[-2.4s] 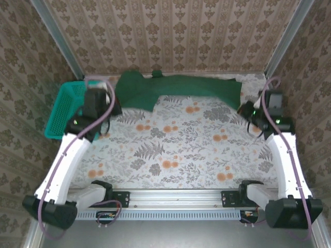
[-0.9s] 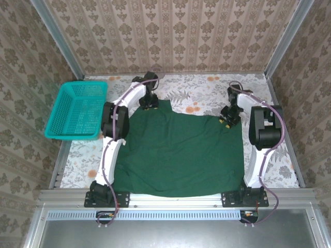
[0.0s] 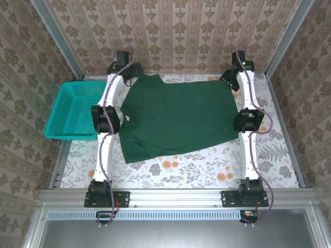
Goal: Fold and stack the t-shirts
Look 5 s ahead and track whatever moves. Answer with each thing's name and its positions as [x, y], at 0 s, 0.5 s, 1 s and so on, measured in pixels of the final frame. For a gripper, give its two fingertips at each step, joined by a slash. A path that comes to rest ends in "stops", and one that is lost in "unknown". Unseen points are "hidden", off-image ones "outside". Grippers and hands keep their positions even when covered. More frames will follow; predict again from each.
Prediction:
robot's left gripper: [129, 77]/[140, 70] [115, 97]/[127, 90] [124, 130]/[134, 124] [128, 124]/[136, 120] [130, 123]/[138, 120] [127, 119]/[136, 116] [126, 121]/[136, 117] [126, 121]/[136, 117] [127, 121]/[135, 118] [127, 120]/[135, 117] [124, 119]/[133, 114]
robot's right gripper: [223, 82]/[232, 88] [255, 76]/[267, 84] [243, 122]/[251, 128] [230, 120]/[234, 123] [229, 116]/[233, 119] [227, 120]/[232, 123] [227, 121]/[231, 124] [228, 123]/[231, 125] [229, 124]/[230, 124] [231, 127]/[231, 127] [231, 132]/[231, 133]

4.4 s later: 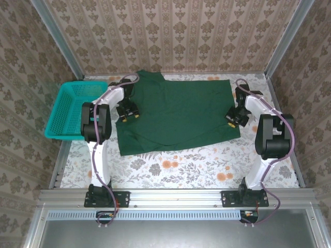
robot's left gripper: [127, 120]/[135, 117] [125, 117]/[135, 114] [125, 132]/[131, 126] [127, 132]/[132, 126] [129, 133]/[133, 129] [130, 134]/[132, 132] [131, 131]/[131, 131] [129, 146]/[129, 146] [126, 161]/[126, 161] [133, 124]/[133, 124] [136, 113]/[136, 113]
robot's right gripper: [231, 125]/[231, 125] [231, 131]/[232, 132] [231, 132]/[231, 133] [231, 133]/[231, 133] [231, 133]/[231, 133] [231, 133]/[231, 133] [232, 133]/[232, 133] [240, 151]/[240, 152] [242, 159]/[243, 160] [244, 141]/[245, 142] [242, 133]/[243, 133]

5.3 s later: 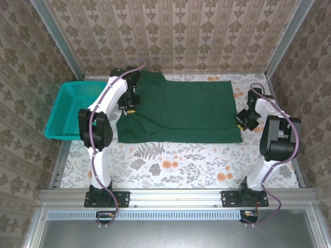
dark green t-shirt: [178, 111] [178, 111] [178, 111] [178, 111] [176, 117] stops
robot's left gripper: [131, 112]/[131, 112] [127, 108]/[136, 107] [133, 128]/[137, 126] [125, 139]/[129, 138] [121, 148]/[126, 147] [115, 141]/[122, 138] [121, 145]/[125, 143] stops
robot's right gripper: [241, 128]/[241, 128] [238, 121]/[245, 127] [222, 131]/[225, 134] [227, 140]/[231, 144] [227, 142]/[234, 148] [202, 124]/[212, 128] [147, 139]/[152, 137] [141, 142]/[147, 139] [142, 144]/[147, 141] [145, 143]/[147, 142] [147, 140]/[147, 140]

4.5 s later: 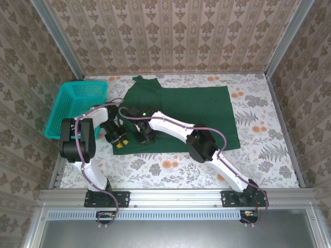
dark green t-shirt: [175, 119] [175, 119] [175, 119] [175, 119] [174, 119] [173, 120] [173, 123] [172, 126] [172, 129] stops
robot's left gripper: [122, 146]/[125, 145] [122, 147]/[125, 145] [122, 147]/[125, 145] [122, 147]/[125, 145] [116, 142]/[122, 139] [132, 131]/[137, 129] [132, 146]/[136, 145] [131, 157]/[135, 156] [134, 118]/[142, 116] [129, 95]/[137, 90] [130, 93]/[135, 86]
robot's right gripper: [145, 143]/[147, 142] [147, 140]/[147, 140] [155, 130]/[155, 130] [156, 119]/[159, 119] [174, 121]/[181, 121] [219, 135]/[224, 139] [227, 146]/[230, 150] [228, 159]/[233, 165] [229, 140]/[236, 148] [223, 124]/[233, 131] [222, 101]/[230, 108]

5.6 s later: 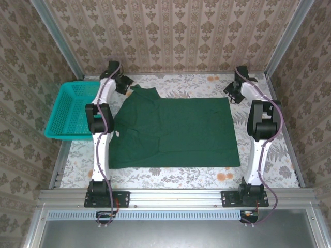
dark green t-shirt: [172, 131] [172, 131] [172, 131] [172, 131] [172, 131] [172, 131] [172, 132] [172, 136] [172, 138] stops
robot's left gripper: [127, 91]/[131, 85] [129, 88]/[132, 82] [131, 87]/[133, 84] [135, 87]/[135, 87] [135, 84]/[135, 84] [133, 75]/[133, 75] [134, 89]/[134, 89] [130, 103]/[130, 103] [124, 112]/[127, 111] [122, 98]/[125, 97] [135, 109]/[137, 109]
robot's right gripper: [228, 93]/[235, 99] [225, 93]/[230, 98] [224, 95]/[228, 98] [224, 96]/[226, 98] [225, 97]/[226, 97] [230, 97]/[230, 97] [230, 105]/[230, 105] [230, 111]/[231, 111] [233, 113]/[237, 116] [232, 113]/[234, 116] [219, 115]/[221, 116]

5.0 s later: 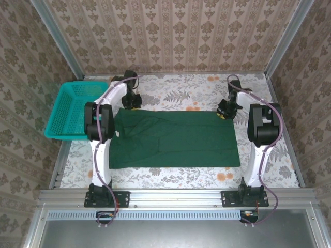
dark green t-shirt: [173, 139] [180, 136] stops
robot's left gripper: [135, 109]/[137, 109] [124, 112]/[126, 112] [122, 104]/[128, 104] [139, 110]/[142, 110] [137, 113]/[140, 112] stops
robot's right gripper: [219, 115]/[221, 116] [226, 110]/[229, 113] [221, 102]/[227, 108] [162, 103]/[168, 105] [157, 108]/[163, 109] [156, 113]/[160, 113] [157, 116]/[158, 116] [159, 121]/[159, 121] [165, 128]/[166, 128] [170, 123]/[174, 123] [156, 127]/[157, 127]

